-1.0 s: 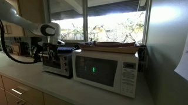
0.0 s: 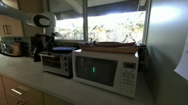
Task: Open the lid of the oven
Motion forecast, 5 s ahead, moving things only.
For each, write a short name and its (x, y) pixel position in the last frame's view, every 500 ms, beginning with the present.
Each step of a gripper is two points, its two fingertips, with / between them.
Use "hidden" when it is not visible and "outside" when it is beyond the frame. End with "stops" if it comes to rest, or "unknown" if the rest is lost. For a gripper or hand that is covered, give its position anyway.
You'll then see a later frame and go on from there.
toaster oven glass door: (51, 62) (51, 62) (51, 62) (51, 62) (51, 62) (50, 62) (50, 62) (49, 62) (49, 63) stops
gripper: (50, 56)/(49, 53) (46, 56)/(49, 53) (48, 58)/(52, 55) (48, 60)/(53, 56) (48, 62)/(53, 58) (47, 64)/(52, 59) (46, 66)/(51, 60) (44, 67)/(50, 61) (44, 66)/(50, 60) (43, 67)/(48, 61) (39, 70)/(45, 62)

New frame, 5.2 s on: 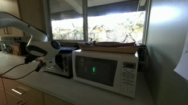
toaster oven glass door: (48, 64) (47, 64) (47, 65) (46, 66) (45, 69) (43, 74) stops
gripper: (37, 71)/(43, 63) (36, 72)/(41, 65) (36, 73)/(41, 65) (34, 75)/(39, 67) (32, 79)/(37, 72) (32, 79)/(37, 73) (32, 74)/(36, 68) (31, 65)/(32, 60) (34, 57)/(30, 54) (39, 52)/(32, 51) (42, 50)/(34, 50)

